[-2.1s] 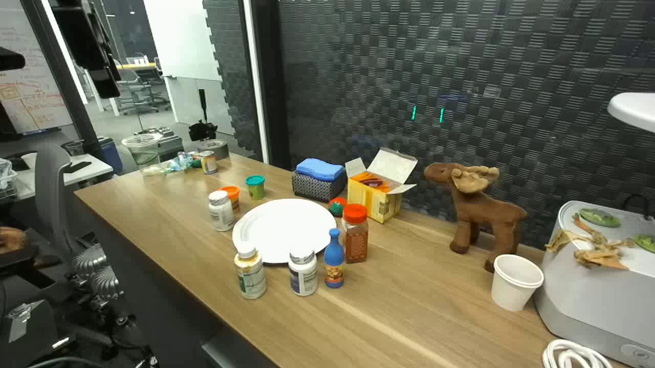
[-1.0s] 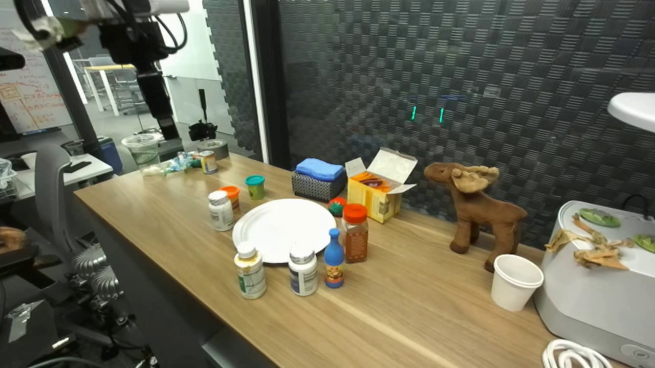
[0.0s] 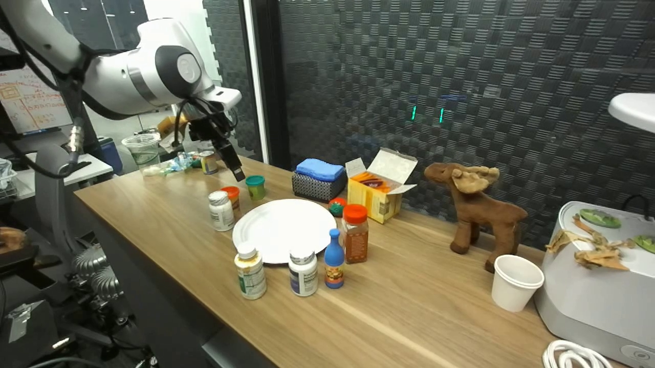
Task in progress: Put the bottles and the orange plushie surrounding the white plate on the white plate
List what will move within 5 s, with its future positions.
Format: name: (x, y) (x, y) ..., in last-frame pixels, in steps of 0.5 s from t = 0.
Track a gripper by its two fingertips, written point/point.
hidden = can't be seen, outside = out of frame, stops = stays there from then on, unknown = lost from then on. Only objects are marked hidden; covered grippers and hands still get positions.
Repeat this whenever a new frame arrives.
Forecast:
green play-doh tub with teal lid: (256, 187) (256, 187) (256, 186) (256, 186) (255, 186) (257, 184) (269, 166) (276, 181) (280, 215) (291, 214) (297, 211)
gripper: (241, 178)/(231, 166) (259, 181)/(249, 169) (252, 196)/(245, 185) (259, 185)/(254, 180) (259, 184)/(252, 177) (262, 183)/(256, 177) (275, 159)/(269, 155) (284, 177)/(280, 171) (284, 216)/(283, 207) (299, 212)/(298, 203) (300, 208)/(299, 196)

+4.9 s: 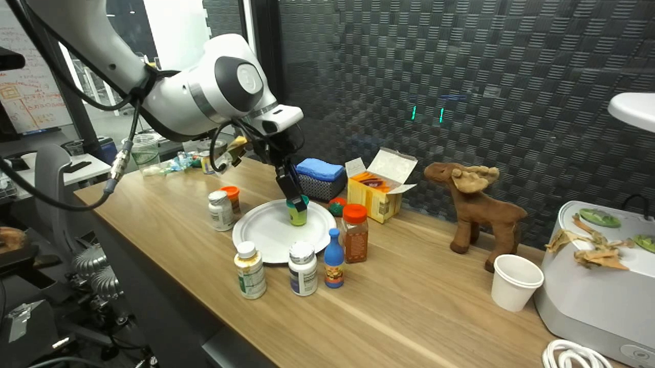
yellow play-doh tub with orange lid: (230, 198) (230, 198) (230, 198) (230, 198) (230, 198) (230, 198) (229, 197) (249, 185) (258, 194) (266, 204) (273, 211)
gripper: (302, 209)/(301, 199) (290, 189)/(287, 173) (226, 163)/(217, 149) (210, 185)/(195, 172) (227, 183)/(207, 174) (235, 193)/(212, 185) (235, 198)/(220, 193) (253, 186)/(240, 182) (284, 189)/(274, 183) (274, 204)/(267, 197) (272, 214)/(270, 205)

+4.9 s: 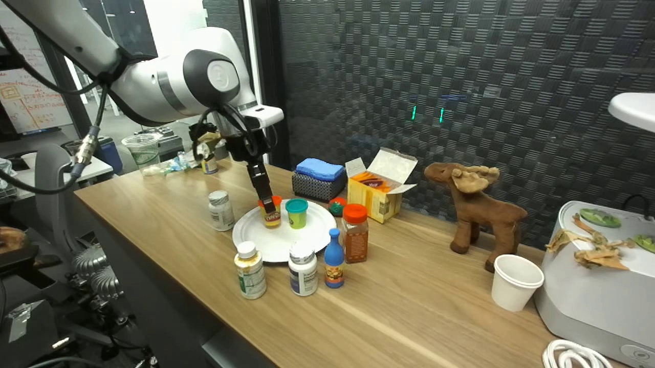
small white pill bottle with grey label: (221, 211) (221, 211) (221, 211) (221, 211) (221, 211) (221, 211) (221, 211) (221, 211) (222, 209) (226, 195) (234, 195)
gripper: (271, 211)/(268, 203) (279, 212)/(279, 201) (281, 210)/(283, 199) (273, 210)/(276, 191) (256, 187)/(259, 171) (208, 187)/(215, 171) (200, 205)/(207, 185) (208, 207)/(215, 186) (212, 212)/(216, 196) (217, 197)/(219, 186) (226, 185)/(228, 175)

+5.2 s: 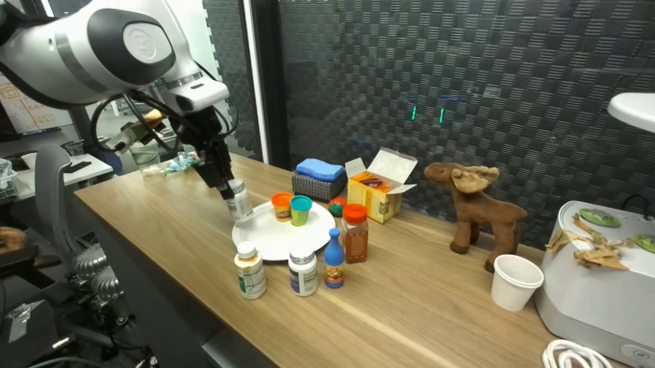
green play-doh tub with teal lid: (301, 211) (286, 209) (287, 214) stops
small white pill bottle with grey label: (238, 200) (249, 213) (262, 208) stops
gripper: (230, 196)/(232, 186) (242, 210)/(243, 200) (257, 202)/(257, 192) (255, 210)/(255, 200) (256, 210)/(255, 200) (258, 208)/(255, 192) (271, 181)/(271, 162) (248, 200)/(251, 177) (247, 204)/(251, 182) (254, 222)/(256, 198) (249, 250)/(251, 220)

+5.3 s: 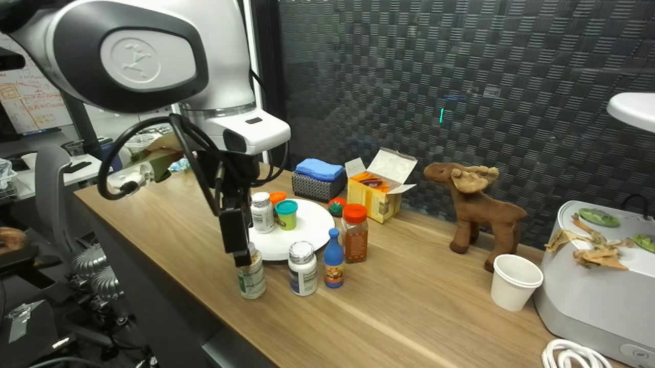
vitamin bottle with green label: (250, 271) (251, 269) (254, 267) (247, 240) (250, 230) (260, 223) (266, 221) stops
gripper: (245, 263)/(247, 229) (244, 268)/(246, 247) (247, 260)/(248, 248) (243, 227)/(242, 218) (243, 223)/(241, 215) (255, 214)/(253, 206) (263, 215)/(260, 206) (286, 225)/(282, 201) (314, 238)/(311, 207) (306, 255)/(305, 221) (298, 270)/(300, 236)

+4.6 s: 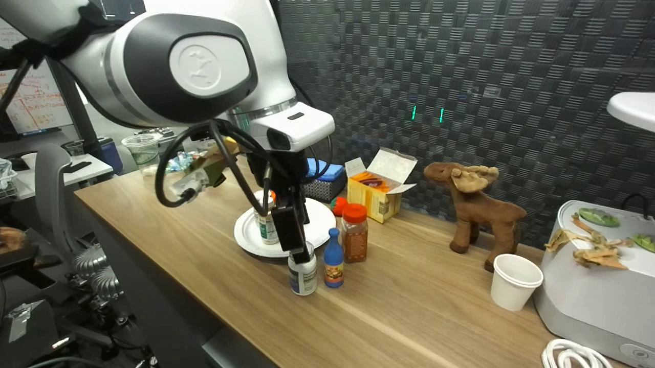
white pill bottle with dark blue label: (303, 270) (303, 270) (307, 268) (306, 248) (296, 228) (293, 225) (292, 222) (291, 219) (291, 215) (294, 212) (296, 212)
gripper: (303, 260)/(303, 226) (298, 271)/(299, 240) (304, 265)/(305, 247) (305, 246)/(304, 230) (294, 222)/(293, 208) (291, 225)/(289, 212) (287, 222)/(285, 209) (287, 219)/(284, 207) (291, 213)/(289, 202) (293, 210)/(291, 199) (294, 218)/(290, 198)

